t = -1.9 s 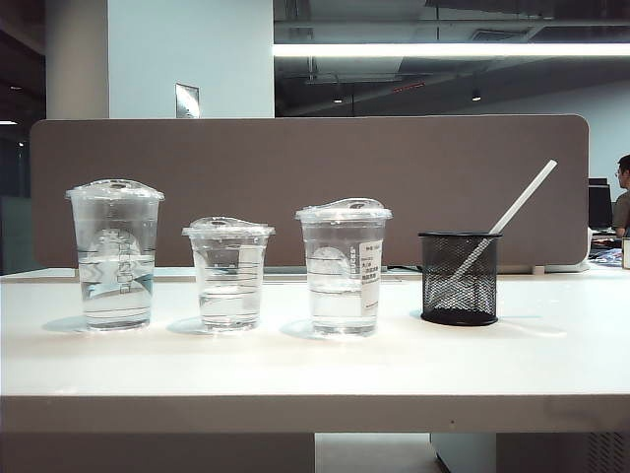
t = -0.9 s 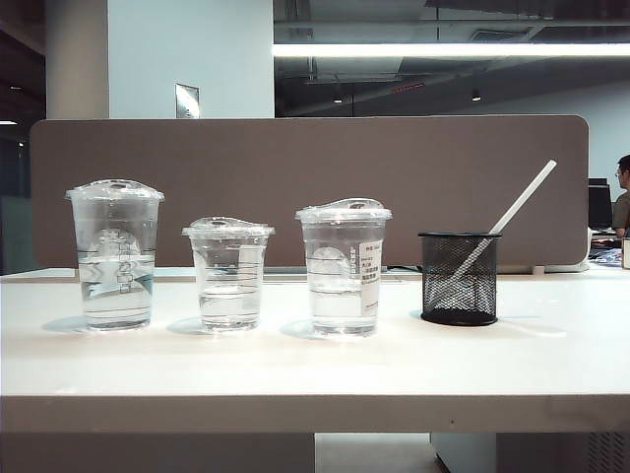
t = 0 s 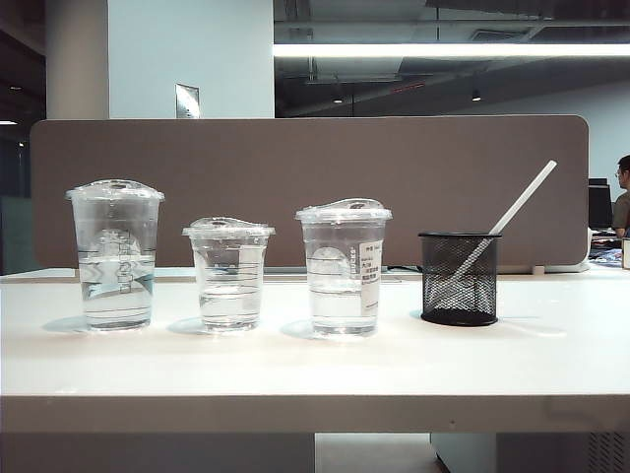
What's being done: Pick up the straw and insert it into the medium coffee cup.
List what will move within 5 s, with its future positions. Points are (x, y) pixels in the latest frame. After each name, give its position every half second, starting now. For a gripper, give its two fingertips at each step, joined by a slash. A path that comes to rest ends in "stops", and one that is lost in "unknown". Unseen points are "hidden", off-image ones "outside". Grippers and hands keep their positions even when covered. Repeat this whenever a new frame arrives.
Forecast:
robot's right gripper: outside outside outside outside outside (595, 133)/(597, 134) (577, 190)/(620, 212) (513, 198)/(549, 219) (500, 205)/(535, 225) (507, 208)/(521, 216) (496, 195)/(511, 203)

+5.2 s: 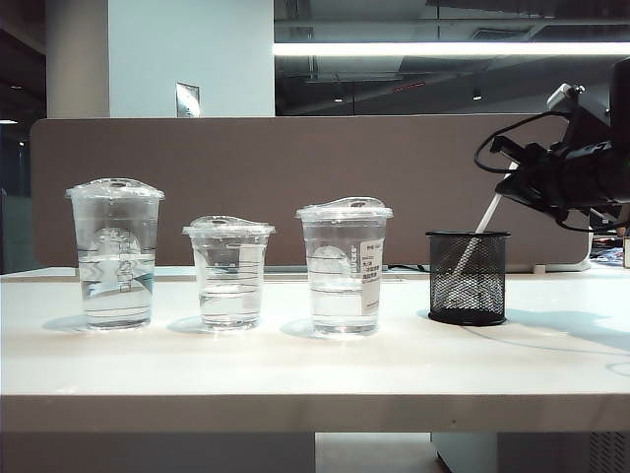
white straw: (480, 228) (472, 218) (467, 137) (454, 51) (418, 9) (376, 81) (349, 74) (343, 110) (349, 160) (356, 220) (359, 221)
robot's right gripper: (497, 196)/(502, 199) (483, 186)/(487, 188) (481, 106)/(484, 108) outside outside (359, 34)/(362, 36) (338, 20)/(341, 23) (325, 51)/(328, 53) (327, 101)/(332, 104) (324, 54)/(368, 81) outside

